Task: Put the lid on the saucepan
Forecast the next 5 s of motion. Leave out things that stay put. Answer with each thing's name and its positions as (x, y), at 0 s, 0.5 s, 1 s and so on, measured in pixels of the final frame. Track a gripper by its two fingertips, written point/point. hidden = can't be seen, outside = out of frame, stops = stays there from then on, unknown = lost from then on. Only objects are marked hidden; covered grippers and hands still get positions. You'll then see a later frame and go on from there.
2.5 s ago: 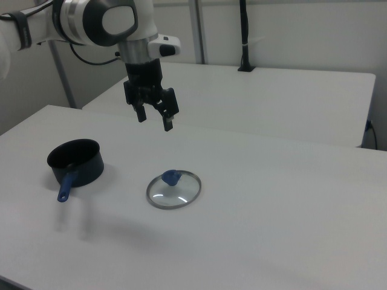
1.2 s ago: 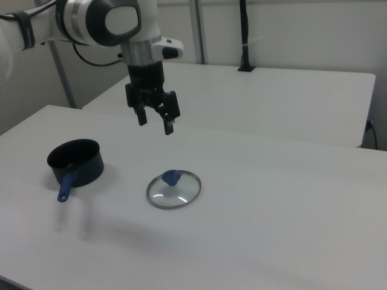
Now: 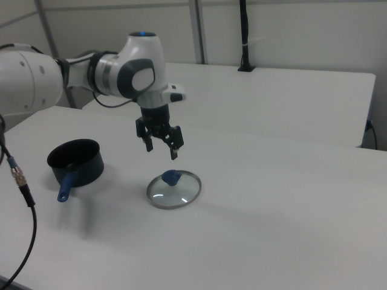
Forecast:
glass lid with blue knob: (174, 189) (174, 189) (174, 190) (174, 190) (174, 190) (174, 190) (174, 190) (174, 189) (173, 183) (168, 166) (150, 159)
gripper: (174, 158)/(152, 151) (180, 174)/(158, 167) (179, 177)/(158, 171) (184, 178)/(162, 172) (185, 178)/(164, 172) (183, 180)/(165, 174) (182, 181)/(166, 176) (182, 181)/(166, 177) (181, 175)/(165, 171) (176, 158)/(160, 153) (169, 148)/(153, 144)

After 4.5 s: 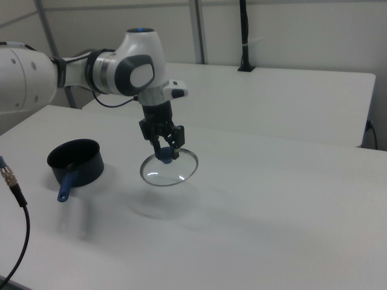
glass lid with blue knob: (169, 166) (150, 159) (131, 152) (97, 150) (78, 148) (72, 148) (68, 149) (68, 149) (70, 151) (72, 152) (73, 152)
gripper: (176, 158)/(160, 154) (169, 149)/(153, 145) (137, 143)/(122, 140) (99, 139)/(85, 137) (83, 139)/(68, 137) (78, 140)/(64, 138) (73, 140)/(59, 137) (73, 139)/(59, 136) (76, 140)/(63, 137) (79, 143)/(64, 141) (79, 143)/(64, 141)

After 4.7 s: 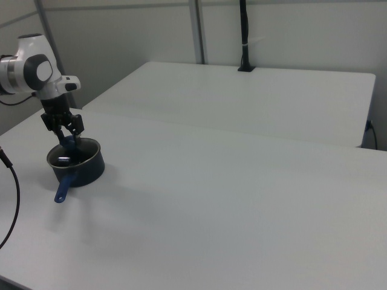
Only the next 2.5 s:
gripper: (79, 143)/(64, 141) (79, 143)/(65, 141) (83, 142)/(62, 139) (79, 128)/(57, 124) (101, 127)/(78, 122) (137, 126)/(113, 119)

